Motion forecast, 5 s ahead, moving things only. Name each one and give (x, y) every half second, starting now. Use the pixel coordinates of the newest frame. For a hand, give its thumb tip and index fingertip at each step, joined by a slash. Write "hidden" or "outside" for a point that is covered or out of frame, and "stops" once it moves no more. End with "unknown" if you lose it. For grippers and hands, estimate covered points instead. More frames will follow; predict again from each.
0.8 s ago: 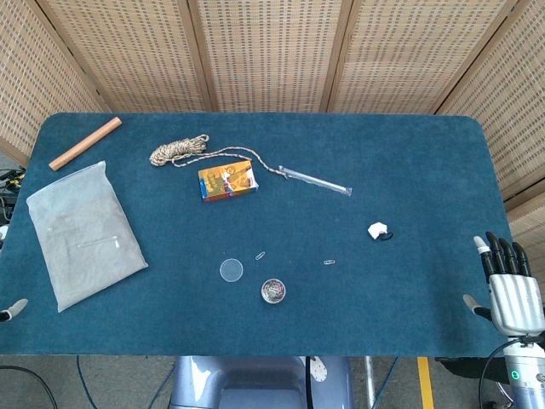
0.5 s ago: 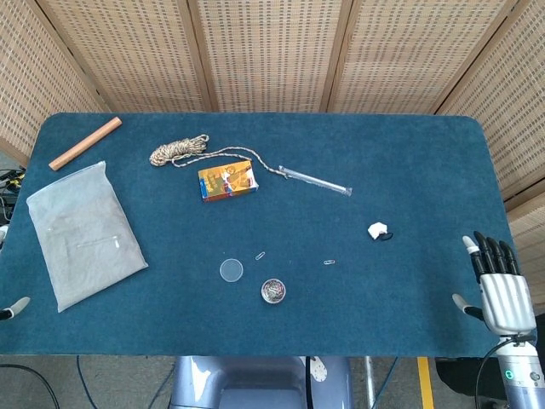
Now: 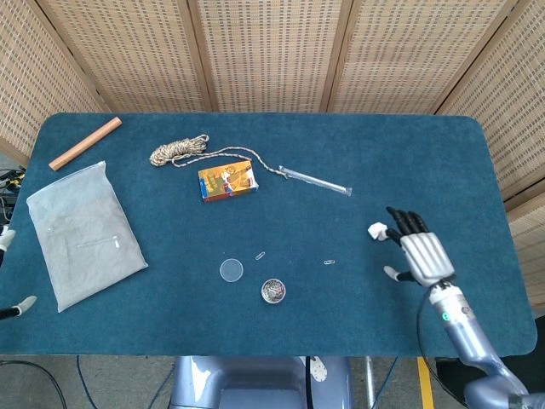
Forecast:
small paper clip: (330, 262) (330, 262) (330, 262) (330, 262) (330, 262) (329, 264) (320, 264) (291, 289) (281, 289) (272, 291) (272, 291)
left robot hand: (35, 297)/(13, 231) (41, 299)/(23, 233) (46, 300)/(32, 235) stops
right robot hand: (385, 268)/(379, 235) (360, 267)/(356, 247) (338, 266)/(336, 257) (331, 265)/(329, 258) (330, 264)/(329, 260) (330, 265)/(329, 261) (322, 265)/(321, 262) (293, 289)/(291, 285) (283, 289)/(280, 285) (274, 291)/(269, 285) (283, 286)/(273, 273)

